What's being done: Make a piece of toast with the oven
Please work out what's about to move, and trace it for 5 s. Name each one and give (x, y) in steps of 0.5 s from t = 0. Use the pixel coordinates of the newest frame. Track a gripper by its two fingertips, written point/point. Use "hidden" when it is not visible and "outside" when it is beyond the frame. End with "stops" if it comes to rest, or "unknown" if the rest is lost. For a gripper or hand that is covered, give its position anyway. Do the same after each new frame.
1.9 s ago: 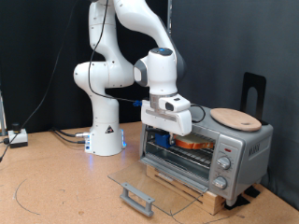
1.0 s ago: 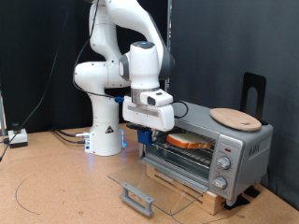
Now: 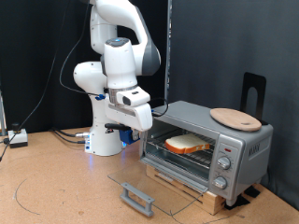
fork with blue grip block: (128, 133) (127, 131) (138, 119) (149, 108) (161, 98) (174, 93) (183, 95) (186, 101) (188, 103) stops
gripper: (133, 139)/(126, 136) (132, 135)/(125, 132) (135, 119)/(129, 118) (142, 113)/(135, 112) (167, 98)/(159, 99) (182, 92)/(173, 93) (190, 94)/(181, 94) (192, 102)/(183, 101) (201, 94)/(183, 95) (199, 83)/(182, 87) (183, 89)/(167, 94)

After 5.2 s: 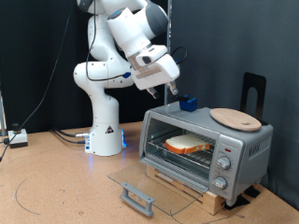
gripper: (173, 94)/(159, 97) (150, 105)/(139, 105) (146, 107)/(138, 105) (131, 113)/(137, 102) (128, 113)/(137, 94) (117, 118)/(128, 96) (106, 135)/(120, 111) (104, 143)/(118, 120) (96, 161)/(111, 138) (87, 184)/(103, 162) (90, 188)/(104, 165)

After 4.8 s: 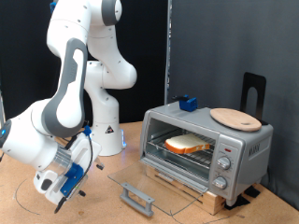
glass oven door with gray handle: (155, 186) (155, 186) (155, 186) (155, 185) (156, 178) (158, 168) (166, 159) (175, 150) (178, 146) stops
gripper: (85, 193)/(101, 170) (93, 187)/(106, 164) (99, 187)/(112, 165) (117, 183)/(128, 161) (124, 168)/(131, 145) (129, 153)/(135, 130) (136, 138)/(140, 114) (147, 127)/(150, 103) (152, 120)/(156, 98) (140, 130)/(148, 107) (131, 135)/(139, 111)

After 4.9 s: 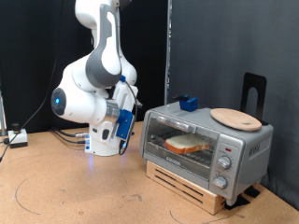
gripper: (133, 132)/(140, 109) (131, 146)/(139, 122) (138, 153)/(145, 127) (147, 163)/(154, 136) (168, 167)/(173, 138) (174, 176)/(179, 146) (187, 193)/(191, 164) (196, 200)/(199, 173) (207, 198)/(209, 171) (214, 196)/(217, 170) (217, 194)/(219, 172)

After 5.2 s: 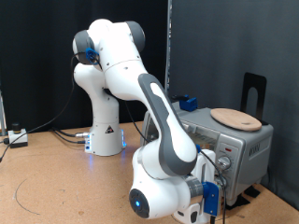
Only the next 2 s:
gripper: (217, 191)/(219, 174) (217, 185)/(218, 182) (218, 185)/(217, 182) (218, 185)/(217, 182) (211, 189)/(209, 173)

